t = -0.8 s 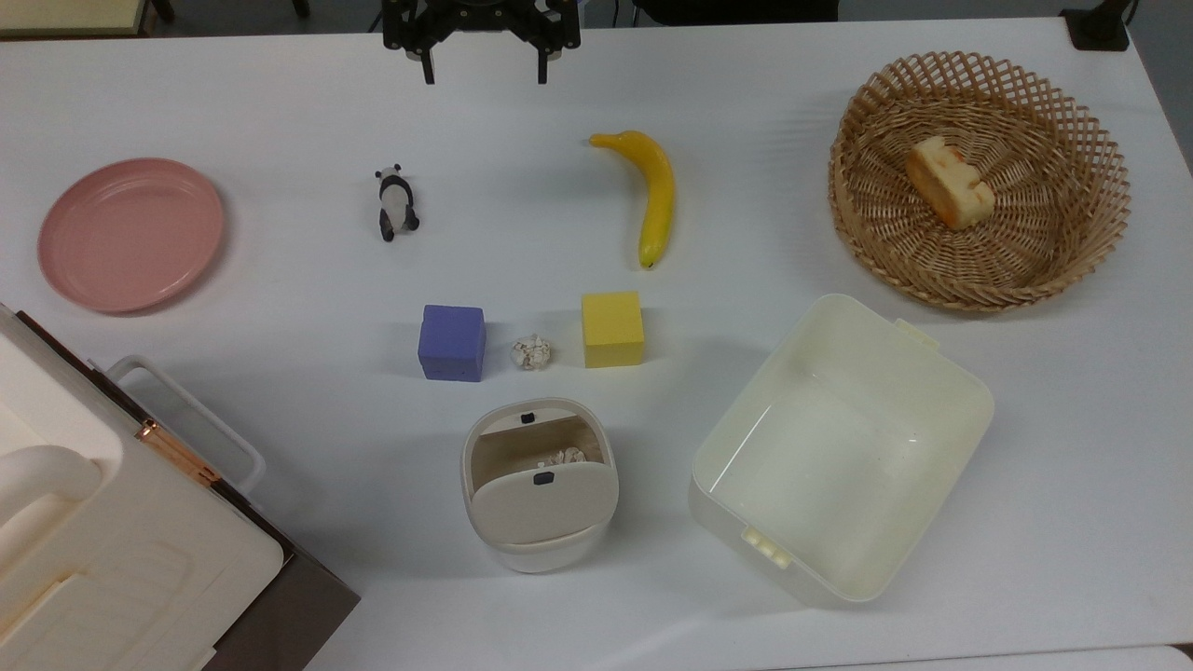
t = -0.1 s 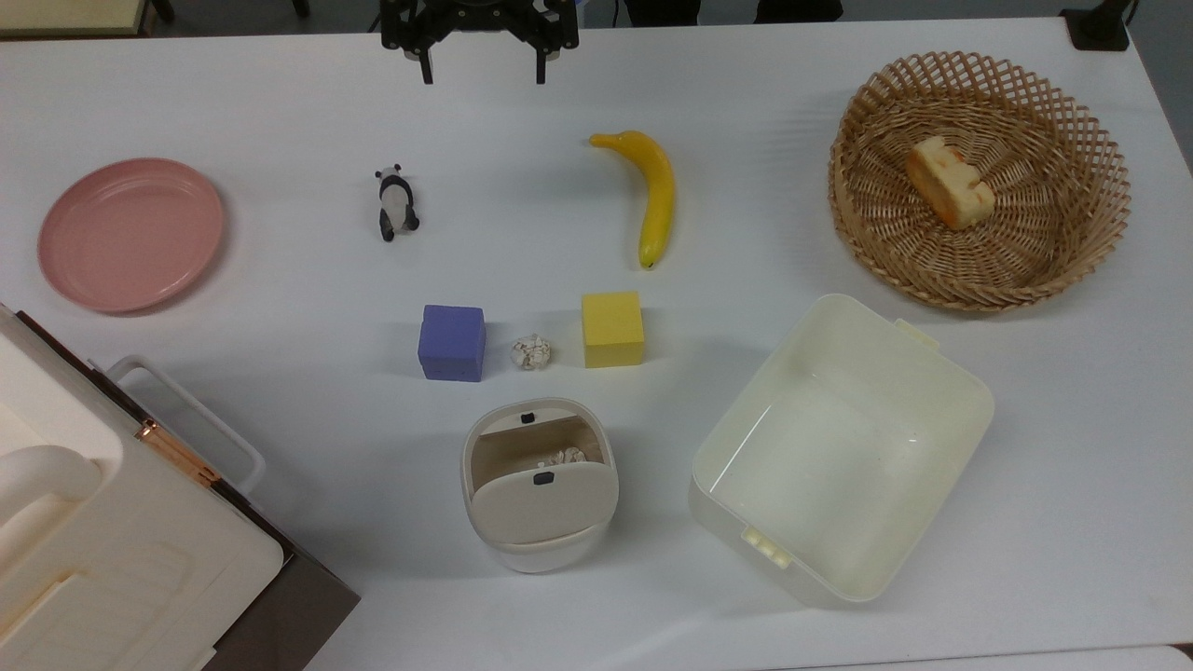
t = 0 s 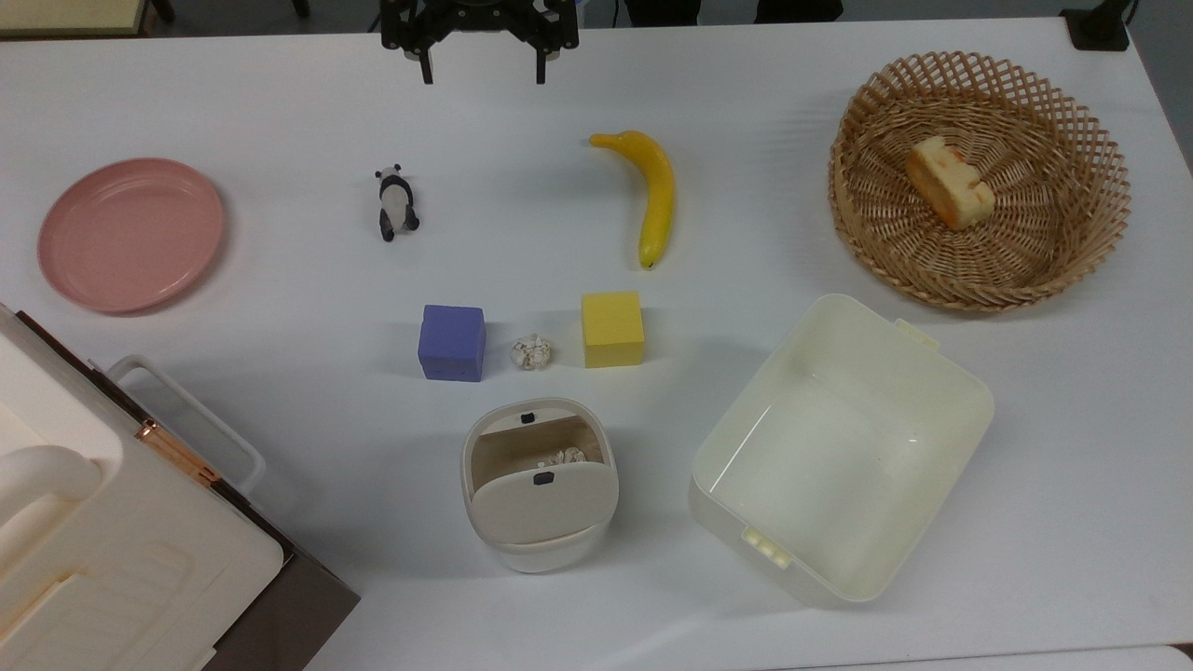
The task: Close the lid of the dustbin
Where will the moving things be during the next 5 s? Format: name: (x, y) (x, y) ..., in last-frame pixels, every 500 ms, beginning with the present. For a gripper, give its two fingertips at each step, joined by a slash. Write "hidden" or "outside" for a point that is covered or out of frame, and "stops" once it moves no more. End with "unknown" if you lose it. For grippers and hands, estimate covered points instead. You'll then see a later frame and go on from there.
gripper: (439, 82)/(540, 81) (441, 83)/(538, 82) (472, 92)/(509, 92) (491, 98)/(492, 98) (495, 129)/(496, 129) (492, 179)/(493, 179) (523, 272)/(524, 272) (558, 377)/(559, 377) (554, 463)/(555, 463) (537, 501)/(538, 501) (511, 497)/(512, 497)

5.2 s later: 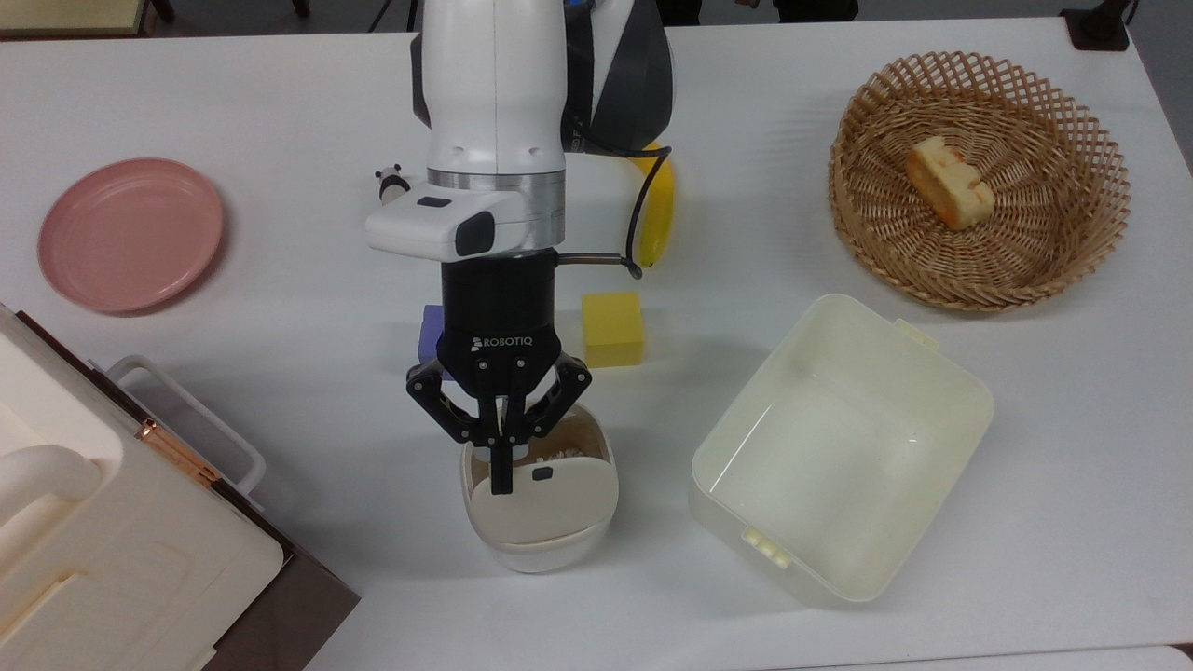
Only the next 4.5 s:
white dustbin lid: (544, 499) (541, 480) stops
gripper: (500, 491)/(501, 491) (508, 468)/(509, 468) (538, 444)/(539, 444) (537, 448)/(538, 448) (535, 450)/(536, 450) (520, 403)/(521, 403) (502, 237)/(503, 237) (469, 93)/(474, 93) (432, 65)/(498, 64) (416, 57)/(521, 55)

